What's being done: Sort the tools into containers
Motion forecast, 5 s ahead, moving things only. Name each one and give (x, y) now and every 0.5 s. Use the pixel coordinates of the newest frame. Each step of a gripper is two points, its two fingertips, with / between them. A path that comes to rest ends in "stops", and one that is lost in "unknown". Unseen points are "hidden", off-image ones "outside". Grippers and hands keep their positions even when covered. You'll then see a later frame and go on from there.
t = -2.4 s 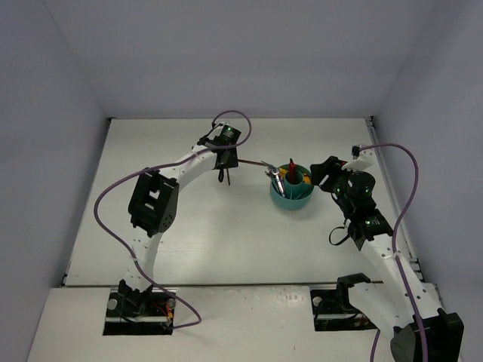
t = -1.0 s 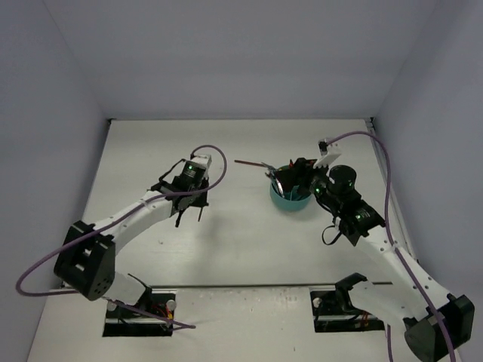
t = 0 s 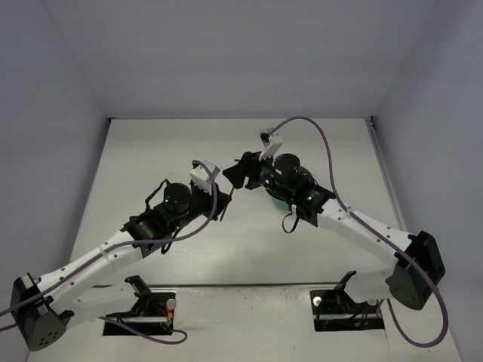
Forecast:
thin brown hex key: (227, 201) (230, 198) (254, 184) (312, 177) (309, 189) stops
thick brown hex key: (254, 163) (254, 163) (254, 163) (254, 163) (254, 163) (254, 163) (254, 163) (254, 163) (253, 163) (249, 164) (234, 180)
robot's left gripper: (230, 196)/(230, 196) (229, 196)/(229, 196) (216, 194)/(235, 203) (212, 200)/(232, 208) (213, 200)/(232, 208) (213, 194)/(233, 202) (222, 165)/(239, 167) (238, 154)/(251, 160) (232, 153)/(240, 162) (244, 162)/(246, 165) (218, 190)/(218, 190)
robot's right gripper: (224, 172)/(234, 169) (227, 171)/(228, 171) (251, 163)/(251, 163) (326, 155)/(326, 155) (316, 171)/(316, 172) (311, 174)/(318, 176) (315, 166)/(329, 171) (312, 169)/(326, 173) (309, 174)/(323, 177) (308, 177)/(322, 180) (307, 178)/(321, 181)

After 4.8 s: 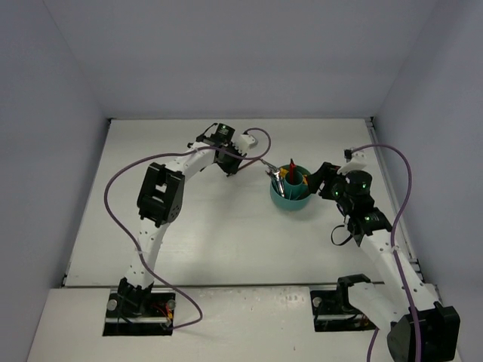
thick brown hex key: (246, 165) (217, 199) (219, 202) (216, 207) (227, 192) (236, 200) (237, 199) (242, 194) (265, 185) (307, 174) (306, 185)
robot's left gripper: (236, 172)/(236, 172) (213, 211)/(213, 211) (214, 207)/(220, 209) (218, 207)/(218, 207) (223, 197)/(223, 197) (236, 204)/(236, 204) (237, 202)/(237, 202) (237, 201)/(237, 201) (223, 191)/(240, 202) (177, 181)/(198, 186) (163, 187)/(184, 193)
robot's right gripper: (308, 178)/(322, 180) (306, 179)/(320, 181) (307, 177)/(321, 179) (303, 178)/(318, 180) (273, 172)/(288, 169) (247, 176)/(261, 172) (241, 180)/(251, 177) (245, 177)/(245, 177) (266, 167)/(267, 167) (319, 154)/(320, 155) (317, 167)/(317, 168)

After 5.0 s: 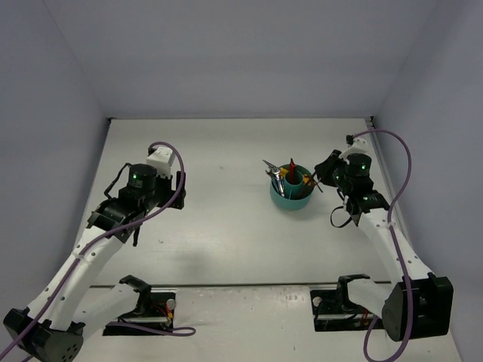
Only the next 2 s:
thick brown hex key: (306, 185) (306, 190) (306, 192) (304, 194) (303, 196)
robot's left gripper: (163, 187)/(184, 193) (158, 188)/(179, 193) (155, 185)/(176, 189) (113, 182)/(143, 181) (102, 196)/(133, 192)
robot's right gripper: (317, 167)/(317, 168) (310, 175)/(315, 177) (315, 166)/(331, 171) (345, 156)/(373, 166) (361, 169)/(393, 180)

